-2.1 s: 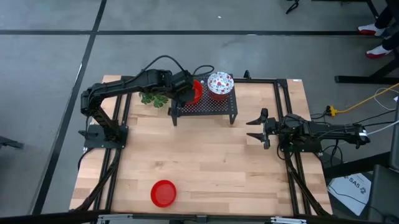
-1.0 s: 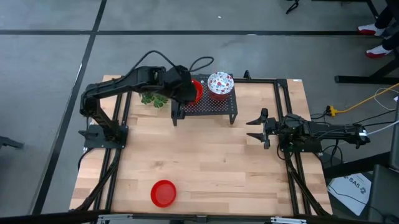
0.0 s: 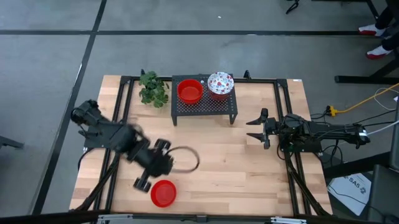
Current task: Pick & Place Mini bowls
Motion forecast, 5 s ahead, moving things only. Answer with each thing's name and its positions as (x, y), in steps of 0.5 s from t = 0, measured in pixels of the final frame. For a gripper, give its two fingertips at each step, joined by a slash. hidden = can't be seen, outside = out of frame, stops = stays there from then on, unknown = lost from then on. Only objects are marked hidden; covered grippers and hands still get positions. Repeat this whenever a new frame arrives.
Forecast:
red mini bowl: (163, 194) (163, 194) (163, 194) (163, 194) (164, 194) (166, 196) (170, 196) (171, 188) (172, 168) (176, 142) (183, 117)
robot's left gripper: (164, 173)/(164, 173) (144, 199)/(143, 202) (146, 209)/(142, 216) (159, 206)/(154, 212) (165, 205)/(161, 210) (163, 208)/(163, 208) (163, 209)/(163, 209) (166, 203)/(166, 203) (167, 185)/(167, 185) (172, 158)/(172, 158) (179, 131)/(179, 131)

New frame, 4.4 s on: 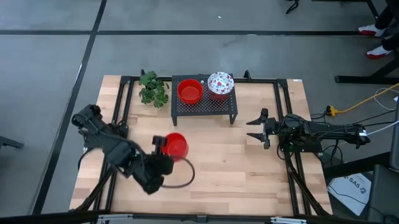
red mini bowl: (175, 147) (181, 122) (188, 97) (190, 85) (189, 85) (189, 88) (190, 91) stops
robot's left gripper: (171, 163)/(171, 163) (178, 136)/(178, 136) (186, 112)/(186, 112) (190, 96)/(190, 96) (189, 95)/(189, 95) (189, 98)/(189, 98) (189, 100)/(189, 100) (188, 97)/(188, 102) (187, 91)/(188, 96) (184, 114)/(186, 119) (167, 119)/(168, 123)

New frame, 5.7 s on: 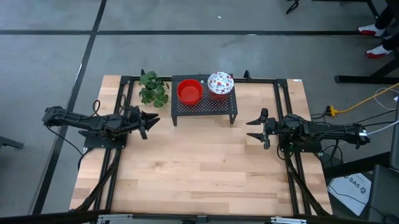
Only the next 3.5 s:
robot's left gripper: (159, 115)/(161, 119) (156, 113)/(157, 117) (154, 109)/(156, 113) stops

